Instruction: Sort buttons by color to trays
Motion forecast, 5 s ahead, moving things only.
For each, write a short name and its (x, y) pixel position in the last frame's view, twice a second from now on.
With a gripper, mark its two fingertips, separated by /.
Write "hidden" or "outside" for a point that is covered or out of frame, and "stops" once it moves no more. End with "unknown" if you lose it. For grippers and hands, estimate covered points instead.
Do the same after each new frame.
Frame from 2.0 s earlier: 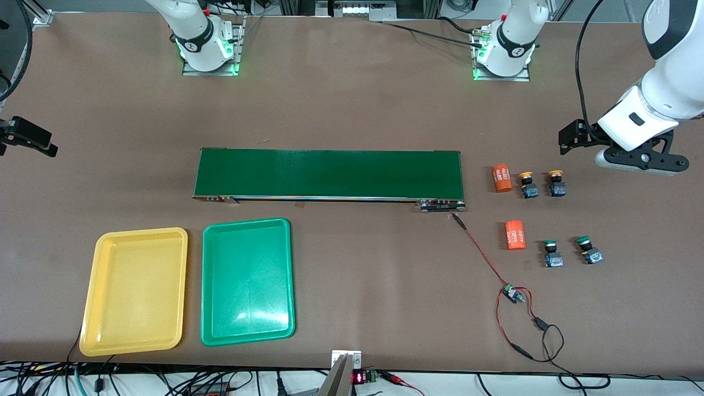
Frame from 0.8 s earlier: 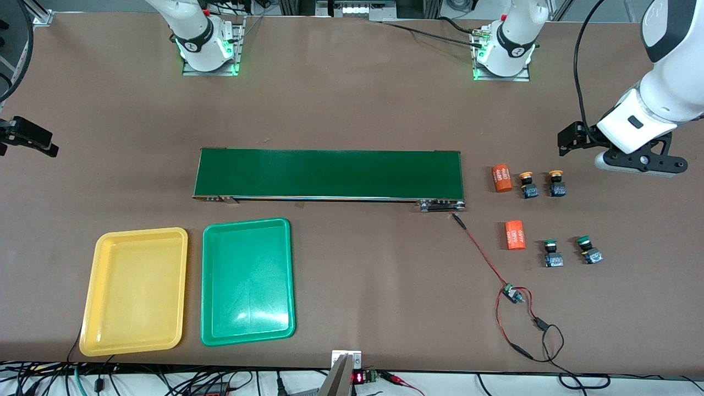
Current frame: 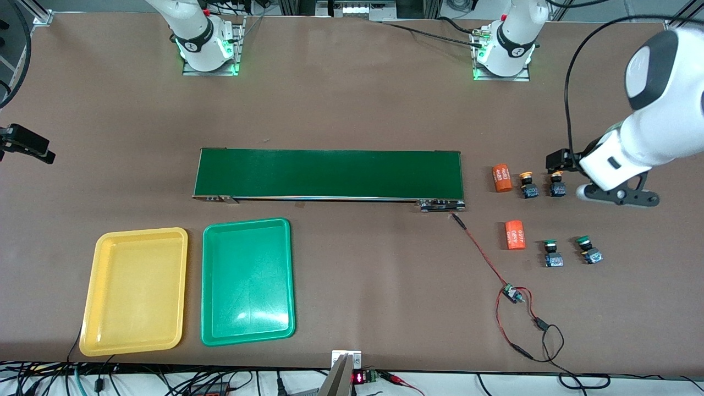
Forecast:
orange cylinder: (515, 234) (515, 234) (515, 234) (515, 234) (517, 231) (500, 204) (473, 192) (444, 181) (428, 169) (424, 165) (418, 168)
robot's left gripper: (550, 170)/(590, 175) (526, 211)/(561, 215) (508, 233)/(539, 236) (500, 238)/(525, 240) (505, 234)/(521, 236) (489, 207)/(505, 212) (458, 185)/(468, 198) (435, 172)/(437, 188) (435, 162)/(435, 188) (456, 173)/(469, 202) (512, 205)/(542, 226)

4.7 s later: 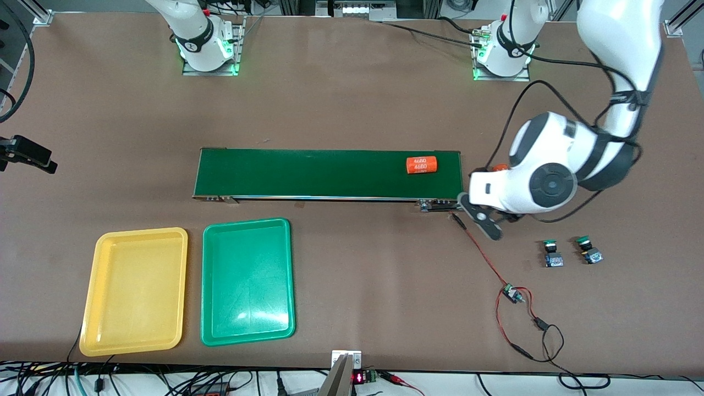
orange cylinder: (421, 165) (415, 171) (408, 176) (402, 177) (395, 173) (388, 169) (381, 168) (374, 168) (367, 168) (360, 168) (353, 168)
green push button: (552, 253) (552, 253) (552, 253) (548, 254) (543, 248) (511, 220) (455, 184) (430, 170) (430, 168) (425, 171) (418, 171)
robot's left gripper: (477, 185)/(500, 210) (536, 228)/(569, 245) (556, 249)/(588, 251) (531, 255)/(555, 254) (538, 257)/(550, 257) (513, 226)/(527, 227) (439, 182)/(452, 183) (430, 172)/(444, 173) (425, 172)/(454, 174) (474, 208)/(506, 205) (546, 240)/(578, 234)

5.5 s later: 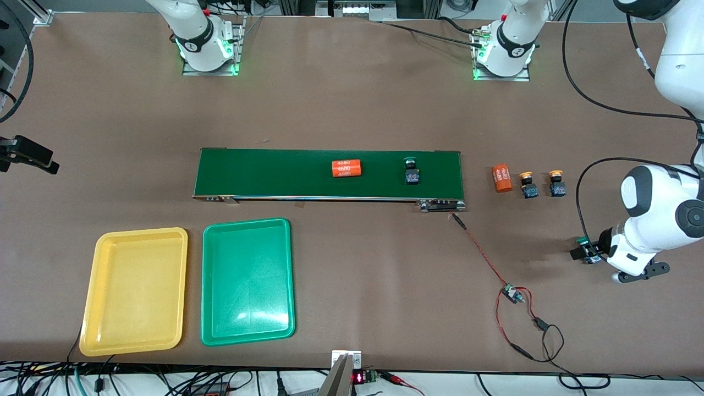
orange cylinder: (347, 168) (339, 168) (331, 168) (323, 168) (316, 167) (309, 167) (301, 167) (295, 167) (288, 167) (282, 167) (275, 167)
green push button: (411, 171) (404, 171) (397, 171) (389, 171) (382, 171) (375, 171) (367, 171) (361, 171) (354, 171) (347, 171) (340, 171)
green push button: (590, 250) (590, 250) (589, 250) (580, 245) (514, 215) (438, 176) (425, 174) (424, 174) (421, 175) (414, 175) (407, 174)
robot's left gripper: (573, 256)/(601, 248) (573, 258)/(600, 250) (579, 254)/(591, 250) (569, 247)/(583, 245) (506, 217)/(520, 219) (437, 179)/(451, 179) (425, 176)/(439, 177) (432, 181)/(462, 180) (492, 193)/(523, 191) (494, 180)/(522, 179) (490, 180)/(512, 179)
robot's right gripper: (9, 168)/(55, 170) (10, 168)/(56, 170) (11, 168)/(57, 170) (12, 168)/(57, 170) (17, 169)/(63, 170) (18, 171)/(62, 173) (18, 173)/(62, 176) (28, 183)/(70, 186) (75, 196)/(116, 195) (149, 200)/(186, 195) (241, 197)/(276, 189)

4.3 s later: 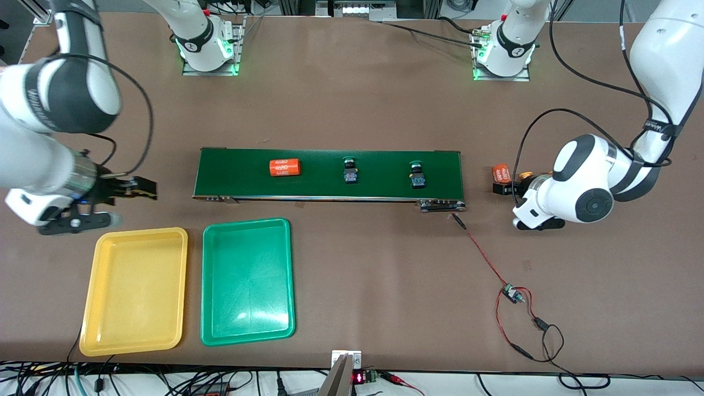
orange cylinder: (285, 167) (278, 167) (271, 167) (264, 167) (258, 167) (251, 166) (245, 166) (239, 166) (233, 166) (226, 166) (220, 166)
green push button: (350, 171) (343, 171) (337, 171) (331, 171) hidden hidden hidden (256, 222) (229, 245) (219, 270) (219, 276)
green push button: (417, 175) (410, 175) (404, 174) (397, 174) (390, 174) (383, 174) (377, 174) (371, 174) (365, 174) (357, 174) (351, 174)
orange cylinder: (502, 177) (502, 178) (502, 179) (502, 179) hidden hidden (456, 174) (451, 175) (441, 178) (433, 174) (423, 173)
robot's left gripper: (497, 185)/(526, 183) (491, 181)/(517, 180) (493, 181)/(507, 180) (490, 182)/(506, 183) (471, 168)/(485, 176) (449, 159)/(459, 172) (450, 167)/(453, 184) (442, 166)/(444, 182) (442, 166)/(445, 186) (444, 160)/(452, 189) (462, 174)/(488, 193)
robot's right gripper: (113, 201)/(152, 197) (202, 196)/(238, 191) (269, 194)/(301, 186) (292, 183)/(324, 179) (298, 180)/(328, 177) (301, 175)/(326, 174) (310, 176)/(323, 176) (269, 209)/(284, 212) (214, 248)/(229, 250) (208, 276)/(222, 276) (209, 280)/(227, 281)

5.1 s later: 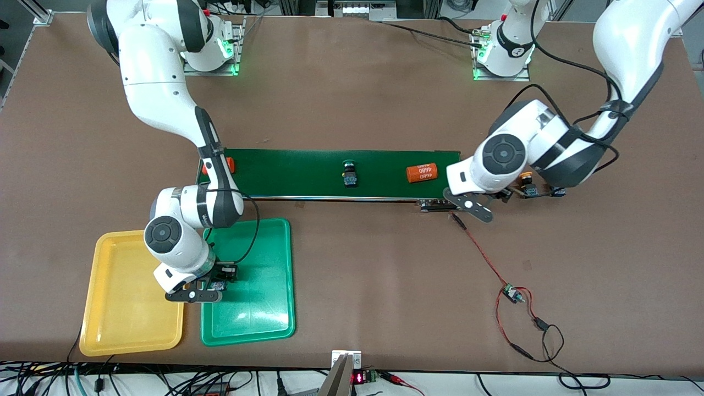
orange cylinder: (219, 166) (212, 166) (204, 166) (197, 166) (170, 190) (168, 192) (167, 193) (167, 194) (167, 194) hidden hidden
green push button: (350, 174) (343, 173) (336, 173) (331, 173) hidden hidden (290, 196) (257, 231) (254, 255) (254, 264) (255, 268)
orange cylinder: (421, 173) (415, 173) (409, 173) (401, 173) (394, 173) (388, 173) (381, 173) (374, 173) (368, 173) (361, 172) (354, 172)
yellow push button: (528, 185) (528, 185) (528, 185) (528, 185) (528, 185) (527, 187) (526, 190) (481, 177) (441, 168) (425, 167) (418, 169)
robot's left gripper: (466, 177)/(494, 194) (487, 189)/(522, 198) (526, 204)/(560, 203) (531, 197)/(560, 196) (513, 190)/(539, 187) (515, 185)/(529, 183) (526, 193)/(538, 192) (470, 177)/(483, 178) (428, 166)/(441, 167) (415, 166)/(433, 167) (441, 179)/(471, 178)
robot's right gripper: (209, 279)/(230, 280) (218, 254)/(251, 254) (275, 200)/(308, 204) (301, 177)/(332, 181) (303, 173)/(331, 176) (310, 172)/(323, 174) (302, 184)/(316, 187) (247, 235)/(262, 238) (243, 264)/(258, 264) (241, 271)/(254, 271) (242, 265)/(266, 267)

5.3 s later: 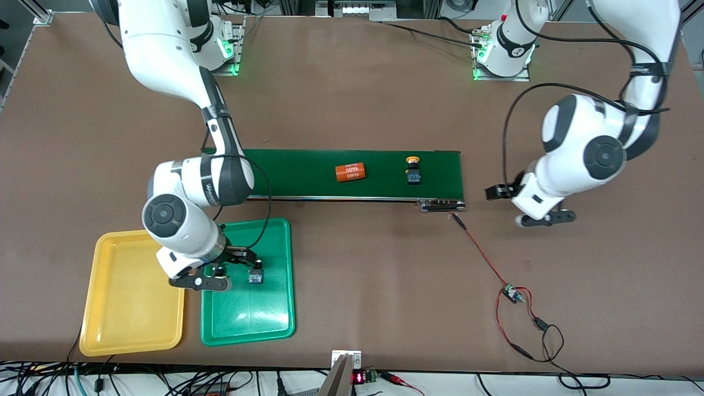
orange cylinder: (350, 172) (342, 172) (335, 172) (328, 172) (320, 172) (313, 172) hidden hidden (290, 172) (283, 172) (275, 172)
yellow push button: (412, 169) (406, 169) (399, 169) (392, 169) (384, 169) (376, 169) (369, 169) (362, 169) (356, 169) hidden hidden
yellow push button: hidden (557, 184) (557, 184) (557, 184) (554, 184) (543, 184) (498, 177) (458, 171) (440, 170) (431, 169) (424, 169)
robot's left gripper: (490, 197)/(522, 193) (543, 197)/(573, 194) (541, 193)/(571, 191) (540, 190)/(568, 187) (542, 186)/(559, 185) (545, 188)/(558, 188) (493, 184)/(507, 185) (443, 175)/(455, 178) (432, 170)/(448, 173) (448, 174)/(479, 180) (497, 175)/(534, 180)
robot's right gripper: (213, 260)/(246, 263) (186, 253)/(222, 258) (136, 234)/(175, 241) (119, 225)/(159, 232) (156, 215)/(196, 219) (217, 198)/(255, 201) (273, 185)/(308, 186) (310, 174)/(342, 173) (320, 170)/(351, 169) (327, 166)/(357, 165) (328, 171)/(352, 170)

